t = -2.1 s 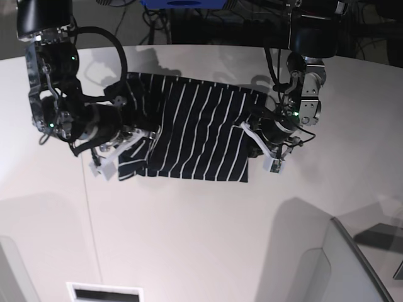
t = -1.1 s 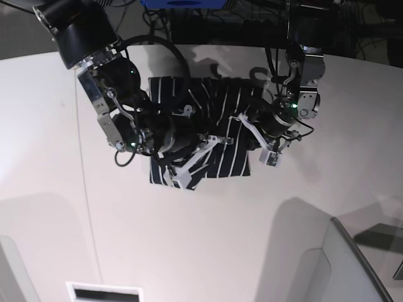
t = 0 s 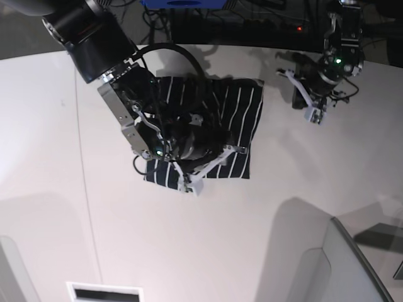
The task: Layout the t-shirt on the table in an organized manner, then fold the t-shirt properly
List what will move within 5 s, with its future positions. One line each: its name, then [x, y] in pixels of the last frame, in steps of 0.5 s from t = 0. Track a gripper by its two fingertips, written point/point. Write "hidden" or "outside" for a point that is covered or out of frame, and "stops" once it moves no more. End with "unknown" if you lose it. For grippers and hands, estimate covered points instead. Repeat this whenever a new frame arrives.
robot's left gripper: [294, 105]/[294, 105] [313, 98]/[313, 98] [330, 91]/[330, 91] [349, 89]/[349, 89] [348, 90]/[348, 90] [348, 90]/[348, 90] [340, 93]/[340, 93] [352, 88]/[352, 88] [353, 88]/[353, 88] [353, 88]/[353, 88] [351, 81]/[351, 81]
robot's right gripper: [232, 150]/[217, 147] [274, 143]/[250, 146] [254, 144]/[234, 147] [194, 151]/[194, 151] [245, 159]/[245, 159] [246, 107]/[246, 107] [263, 96]/[260, 97] [282, 89]/[246, 115] [280, 104]/[245, 131] [271, 112]/[255, 126] [264, 109]/[263, 110]

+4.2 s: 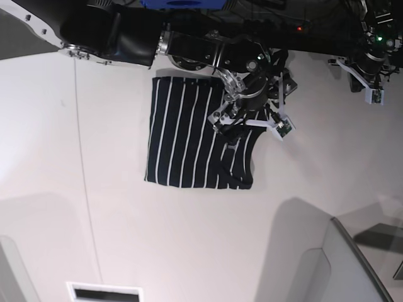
navy striped t-shirt: [204, 132] [205, 131] [206, 131] [207, 130] [207, 130] [207, 130] [207, 130] [207, 130] [208, 129] [210, 125] [210, 120]
robot's left gripper: [353, 88]/[353, 88] [353, 88]/[353, 88] [351, 82]/[351, 82] [351, 82]/[351, 82] [351, 83]/[351, 83] [350, 88]/[350, 88] [320, 124]/[309, 121] [271, 127]/[242, 122] [247, 128]/[221, 126] [234, 115]/[232, 115] [248, 116]/[246, 114]
robot's right gripper: [281, 105]/[247, 133] [265, 116]/[260, 120] [273, 102]/[272, 103] [274, 101]/[273, 102] [270, 88]/[263, 94] [294, 83]/[280, 93] [221, 117]/[204, 121] [199, 109]/[182, 113] [194, 101]/[178, 104] [174, 106]/[158, 109] [123, 128]/[108, 126]

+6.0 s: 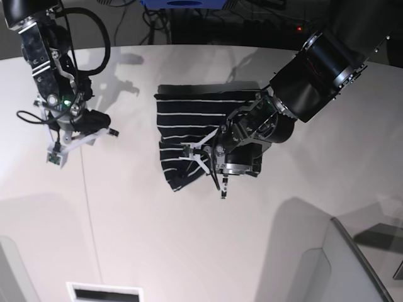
navy striped t-shirt: [209, 135] [207, 134] [198, 123] [196, 121] [195, 120] stops
robot's left gripper: [223, 149]/[223, 146] [220, 148]/[221, 144] [202, 161]/[206, 135] [195, 196]/[200, 160] [229, 141]/[229, 141] [235, 83]/[235, 83] [285, 113]/[285, 112] [304, 8]/[304, 8] outside outside [246, 5]/[246, 5]
robot's right gripper: [92, 140]/[78, 135] [92, 141]/[78, 135] [92, 141]/[78, 135] [92, 137]/[79, 132] [174, 103]/[173, 103] [171, 97]/[171, 97] [127, 95]/[127, 95] outside outside outside [99, 5]/[99, 5]

